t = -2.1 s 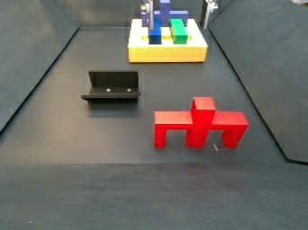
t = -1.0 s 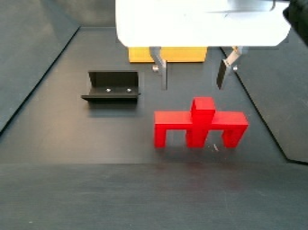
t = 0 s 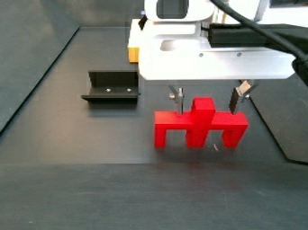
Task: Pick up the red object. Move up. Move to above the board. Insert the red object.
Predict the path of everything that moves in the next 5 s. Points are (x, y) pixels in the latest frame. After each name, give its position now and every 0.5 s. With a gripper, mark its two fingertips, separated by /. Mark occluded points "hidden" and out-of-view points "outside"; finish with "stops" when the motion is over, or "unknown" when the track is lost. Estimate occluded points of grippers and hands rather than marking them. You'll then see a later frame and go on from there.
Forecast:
red three-legged block: (200, 123) (206, 124) (208, 123) (208, 122) (212, 109) (217, 94) (243, 17) hidden hidden hidden hidden
gripper: (180, 110)/(229, 110) (194, 112)/(216, 111) (195, 111)/(217, 111) (195, 111)/(218, 111) (197, 109)/(219, 109) (204, 75)/(231, 75) outside outside outside outside outside

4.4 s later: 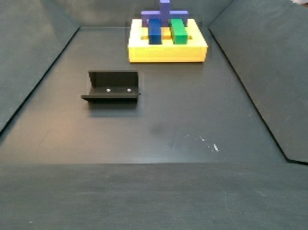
red three-legged block: hidden hidden hidden (172, 4) (173, 11) (170, 11) (169, 15) (168, 20) stops
gripper: outside outside outside outside outside outside (161, 4)/(174, 5) (162, 7)/(175, 8) stops

